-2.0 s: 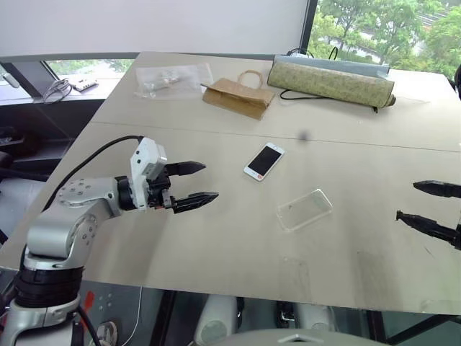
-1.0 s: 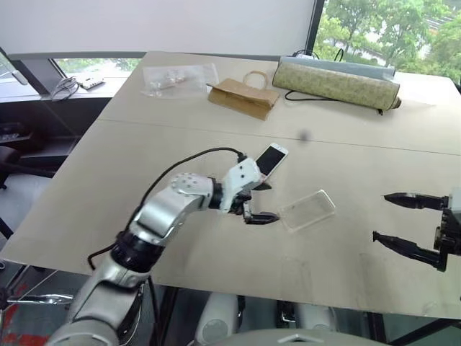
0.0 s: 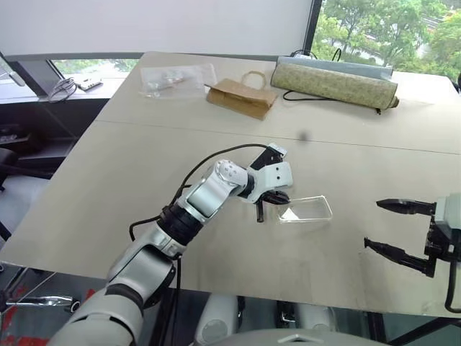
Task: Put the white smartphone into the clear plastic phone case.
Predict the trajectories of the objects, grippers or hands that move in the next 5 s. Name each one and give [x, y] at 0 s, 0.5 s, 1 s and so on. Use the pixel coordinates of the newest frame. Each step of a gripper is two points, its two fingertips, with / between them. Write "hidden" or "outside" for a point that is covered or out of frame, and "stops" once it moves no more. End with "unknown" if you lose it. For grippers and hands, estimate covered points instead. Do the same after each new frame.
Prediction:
white smartphone: [264, 161] [264, 161] [264, 161] [264, 161] [264, 161] [264, 161] [264, 161] [264, 161] [263, 161] [262, 159] [258, 174]
clear plastic phone case: [305, 209] [273, 203] stops
left gripper: [289, 198]/[290, 201] [263, 190]/[264, 193] [258, 185]/[260, 192] [242, 164]/[254, 190] [243, 142]/[260, 167] [251, 148]/[267, 170] [252, 149]/[267, 172] [250, 150]/[265, 174] [256, 153]/[269, 173] [254, 154]/[265, 171] [245, 169]/[254, 190]
right gripper: [376, 203]/[364, 242] [374, 203]/[362, 241] [364, 195]/[354, 233] [337, 173]/[328, 210] [323, 164]/[317, 199] [323, 172]/[315, 210] [328, 166]/[316, 201] [322, 158]/[310, 191] [316, 159]/[304, 192] [315, 161]/[303, 195] [311, 163]/[300, 196]

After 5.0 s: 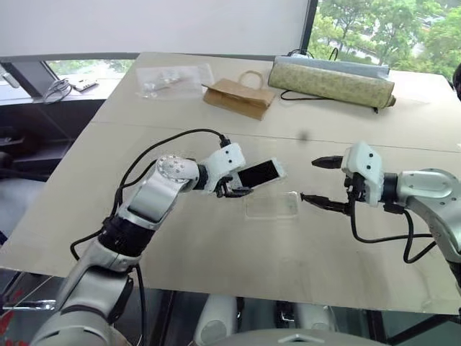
white smartphone: [258, 174] [284, 194] [291, 195] [290, 196] [287, 195] [286, 201] [284, 203] [280, 206] stops
left gripper: [245, 169]/[254, 190] [272, 180]/[274, 208] [278, 180]/[277, 209] [280, 174]/[280, 213] [238, 188]/[248, 221] [230, 199]/[242, 229] [221, 197]/[235, 227] [220, 195]/[232, 226] [220, 195]/[233, 226] [228, 207]/[232, 215] [236, 210]/[236, 213]
right gripper: [311, 163]/[300, 196] [291, 174]/[287, 210] [290, 180]/[292, 215] [291, 182]/[292, 211] [289, 181]/[290, 211] [286, 187]/[290, 215] [284, 189]/[289, 217] [281, 189]/[284, 218] [279, 179]/[279, 210] [267, 194]/[266, 203] [260, 206]/[260, 209]

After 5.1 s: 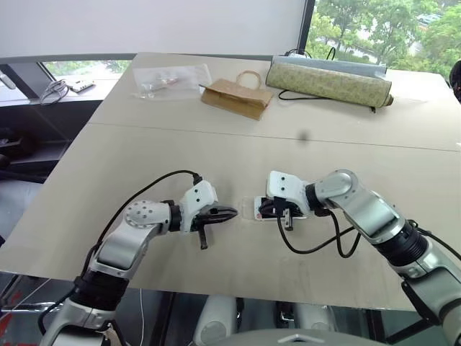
white smartphone: [282, 207] [282, 207] [282, 207] [276, 207] [269, 206] stops
left gripper: [237, 210]/[238, 213] [238, 208]/[239, 211] [242, 205]/[242, 208] [241, 204]/[242, 207] [240, 204]/[241, 207] [240, 204]/[241, 207] [237, 203]/[238, 206] [242, 203]/[244, 206] [244, 204]/[245, 206] [241, 203]/[242, 206] [246, 202]/[248, 205]
right gripper: [259, 208]/[259, 210] [280, 185]/[281, 188] [313, 201]/[313, 204] [303, 203]/[304, 206] [295, 203]/[296, 206] [292, 194]/[293, 197] [285, 201]/[286, 204] [288, 200]/[289, 203] [285, 200]/[286, 203] stops

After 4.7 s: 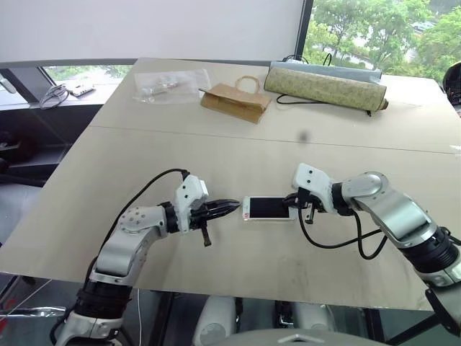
white smartphone: [269, 208] [269, 208] [269, 208] [271, 208] [271, 209] [273, 211] [277, 213] [278, 214] [278, 213] [276, 212] [274, 212]
clear plastic phone case: [269, 209] [269, 209] [269, 209] [271, 209] [271, 210] [273, 212] [277, 214] [278, 215] [278, 214] [276, 213] [274, 212]
left gripper: [239, 202]/[241, 205] [251, 202]/[252, 205] [259, 203]/[259, 205] [259, 203]/[260, 205] [260, 206]/[261, 209] [264, 208]/[265, 211] [272, 210]/[272, 213] [277, 211]/[277, 214] [277, 212]/[278, 215] [272, 211]/[273, 214] [268, 211]/[268, 214]
right gripper: [282, 200]/[283, 203] [282, 200]/[283, 203] [279, 202]/[280, 205] [289, 200]/[290, 203] [286, 201]/[287, 204] [288, 205]/[289, 207] [296, 208]/[297, 211] [301, 221]/[302, 224] [300, 225]/[301, 228] [296, 221]/[297, 224] [293, 217]/[293, 219]

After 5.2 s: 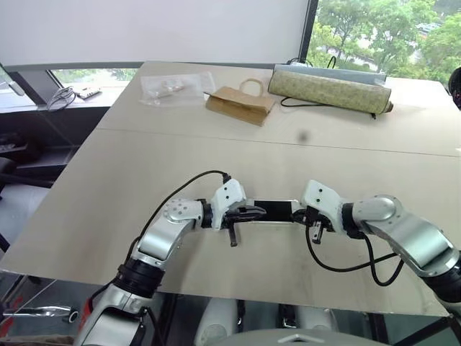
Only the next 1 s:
left gripper: [266, 210]/[266, 213] [262, 209]/[262, 212] [265, 200]/[266, 203]
right gripper: [291, 215]/[292, 218] [282, 216]/[282, 219] [308, 183]/[305, 188]

